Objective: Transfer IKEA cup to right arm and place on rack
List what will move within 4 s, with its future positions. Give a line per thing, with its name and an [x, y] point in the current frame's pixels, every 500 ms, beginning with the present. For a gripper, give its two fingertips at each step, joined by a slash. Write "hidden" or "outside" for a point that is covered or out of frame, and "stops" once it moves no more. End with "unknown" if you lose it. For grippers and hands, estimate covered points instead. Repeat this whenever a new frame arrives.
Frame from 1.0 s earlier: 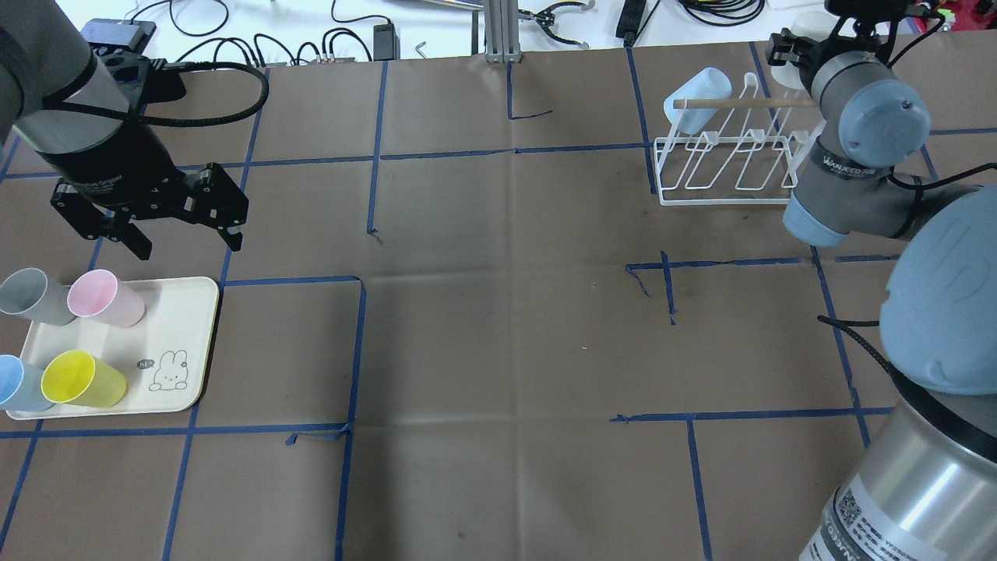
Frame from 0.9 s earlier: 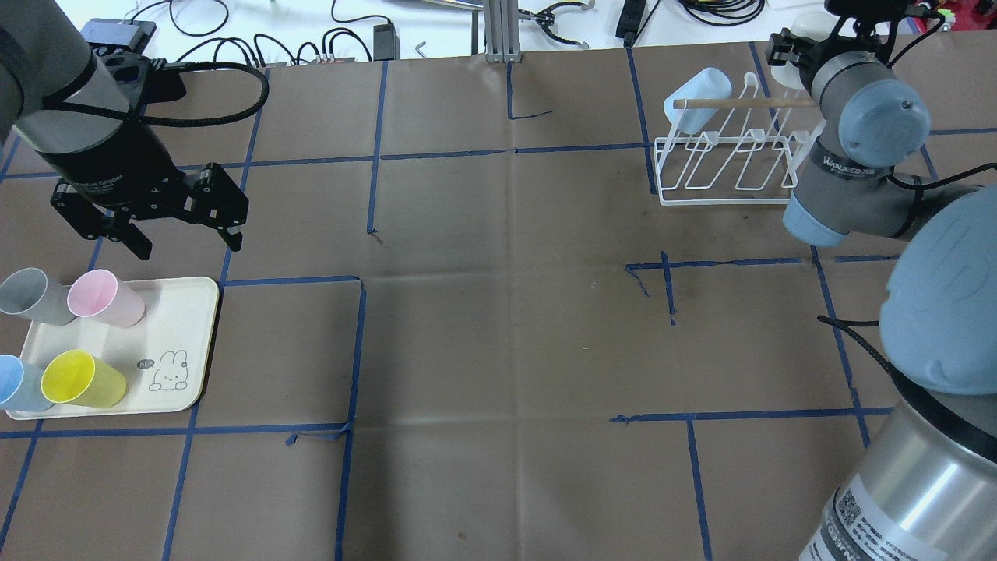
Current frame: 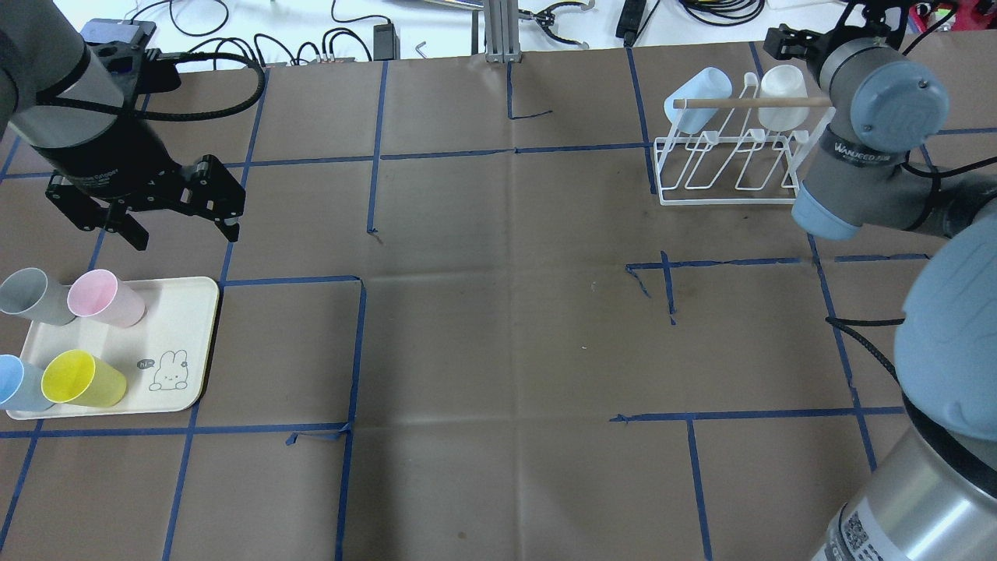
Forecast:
robot's left gripper: [149, 243]/[232, 235] [176, 224]/[256, 213] [208, 219]/[286, 209] [211, 219]/[289, 210] stops
robot's right gripper: [785, 30]/[847, 36] [766, 39]/[830, 45] [692, 59]/[757, 61] [644, 101]/[716, 103] [660, 159]/[743, 161] [667, 179]/[751, 181] stops

